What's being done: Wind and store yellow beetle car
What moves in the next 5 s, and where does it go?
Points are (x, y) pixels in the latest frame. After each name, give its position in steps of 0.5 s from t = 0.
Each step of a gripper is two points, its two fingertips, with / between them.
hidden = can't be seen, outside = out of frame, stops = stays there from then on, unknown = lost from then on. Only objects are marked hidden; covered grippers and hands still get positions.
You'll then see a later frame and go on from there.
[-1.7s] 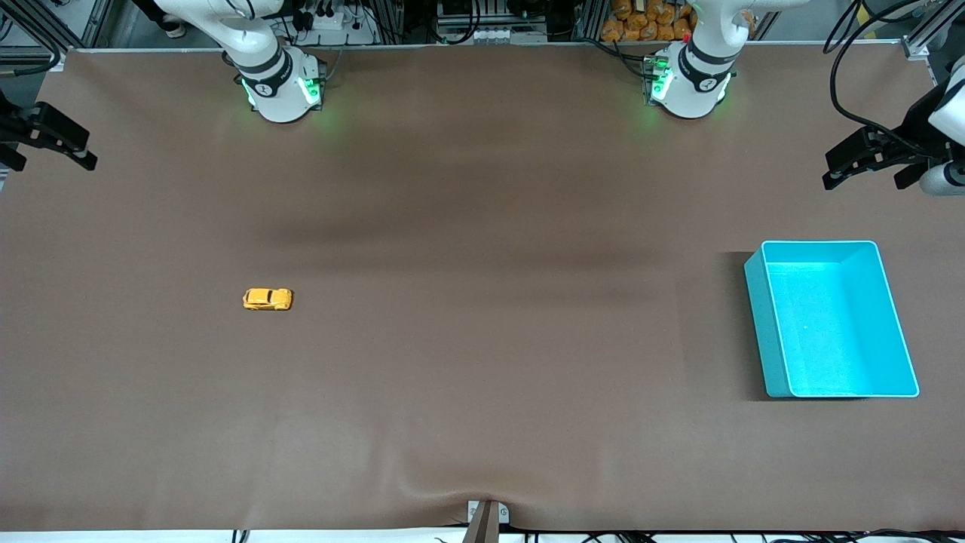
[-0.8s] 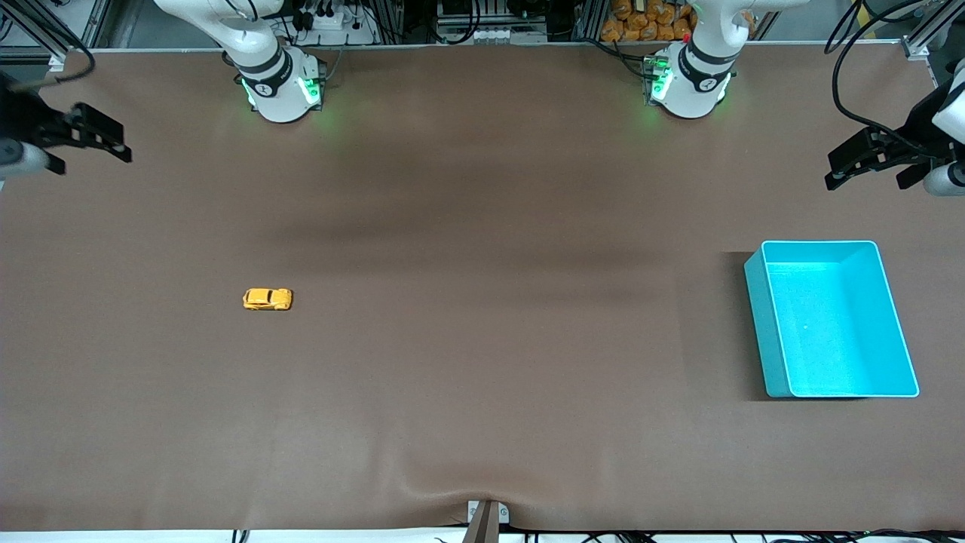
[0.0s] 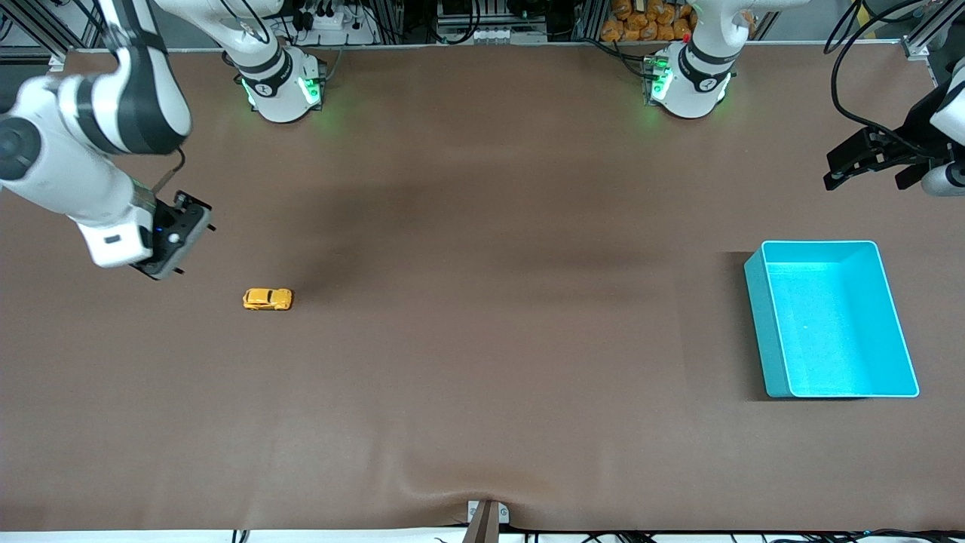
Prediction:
yellow beetle toy car: (267, 299) (267, 299) (267, 299) (267, 299) (267, 299) (267, 299) (263, 299) (255, 300) (242, 300) (222, 301) (201, 302)
robot's right gripper: (178, 268)/(208, 228) (224, 294)/(233, 256) (248, 297)/(253, 266) (258, 303)/(263, 274) (262, 307)/(268, 279) (267, 308)/(272, 285) (265, 306)/(268, 290) (255, 306)/(258, 290) (243, 307)/(247, 291) (217, 308)/(221, 291) (198, 308)/(202, 292)

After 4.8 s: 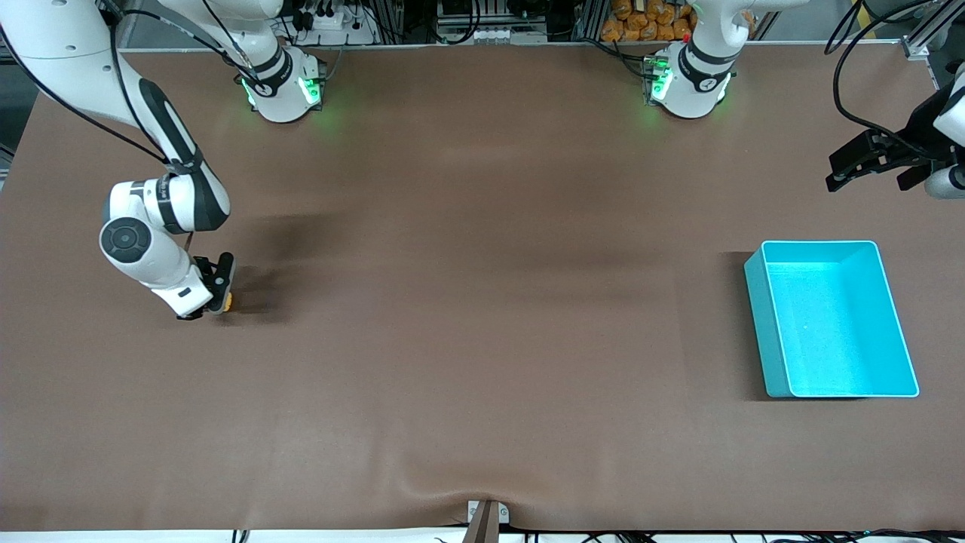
yellow beetle toy car: (210, 302) (185, 302) (161, 302) (140, 302) (172, 303) (374, 308) (535, 305) (636, 294) (710, 287) stops
robot's left gripper: (832, 186)/(897, 184) (832, 186)/(897, 184) (832, 186)/(897, 184) (832, 186)/(897, 184) (833, 186)/(898, 184) (833, 186)/(898, 184) (832, 187)/(897, 185) (839, 190)/(902, 186) (809, 213)/(862, 201) (781, 227)/(826, 211) (750, 243)/(781, 218)
robot's right gripper: (205, 308)/(209, 292) (185, 308)/(190, 292) (155, 309)/(160, 293) (133, 309)/(138, 292) (122, 320)/(133, 290) (90, 327)/(109, 288) (89, 325)/(107, 286) (43, 317)/(68, 274) (4, 294)/(52, 251) outside/(56, 235) outside/(48, 214)

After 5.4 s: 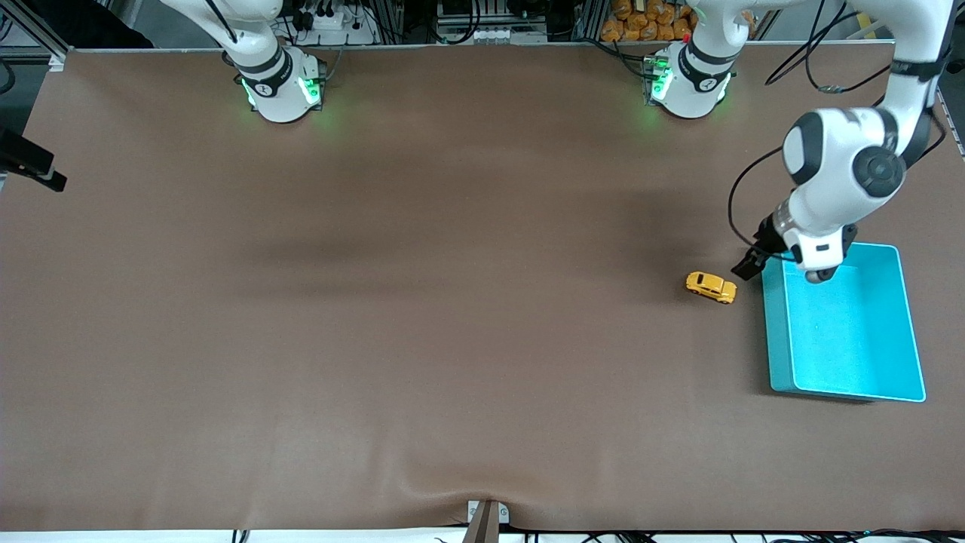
yellow beetle toy car: (710, 287) (710, 287) (710, 287) (710, 288) (729, 299) (799, 306) (844, 314) (848, 328) (830, 329) (820, 320) (822, 318)
robot's left gripper: (737, 271)/(756, 239) (722, 292)/(737, 258) (707, 300)/(719, 266) (701, 295)/(710, 272) (718, 305)/(726, 286) (786, 310)/(801, 293) (830, 314)/(851, 305) (831, 323)/(854, 321) (817, 323)/(840, 323) (804, 314)/(834, 315) (814, 320)/(862, 324)
robot's right gripper: outside/(61, 186) (18, 171)/(81, 172) (25, 167)/(88, 165) (39, 163)/(104, 160) (28, 159)/(93, 156) (21, 158)/(88, 155) (21, 158)/(88, 155) (14, 156)/(82, 153) (14, 159)/(83, 157) stops

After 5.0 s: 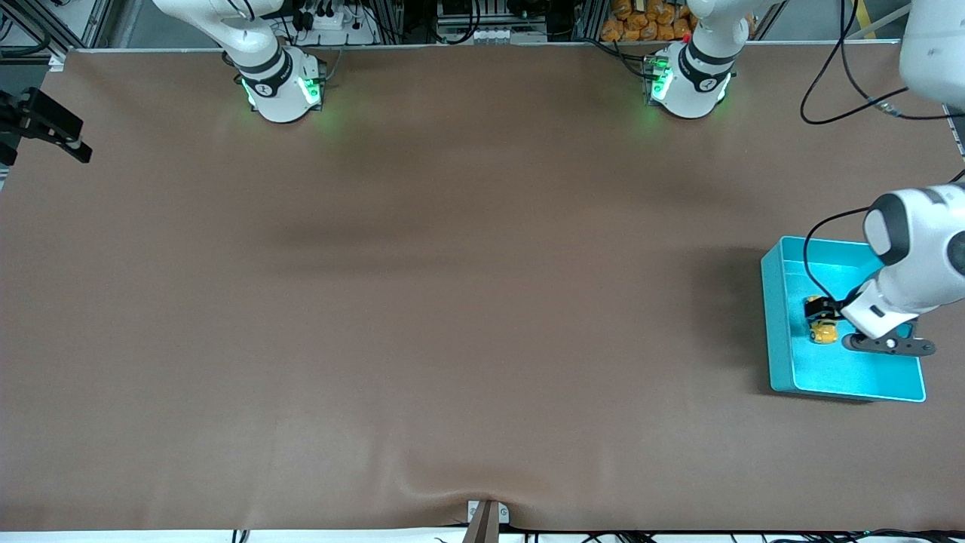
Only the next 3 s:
robot's left gripper: (812, 320)/(859, 325) (816, 289)/(871, 291) (767, 245)/(824, 245) (791, 196)/(854, 200) (823, 166)/(888, 173) stops

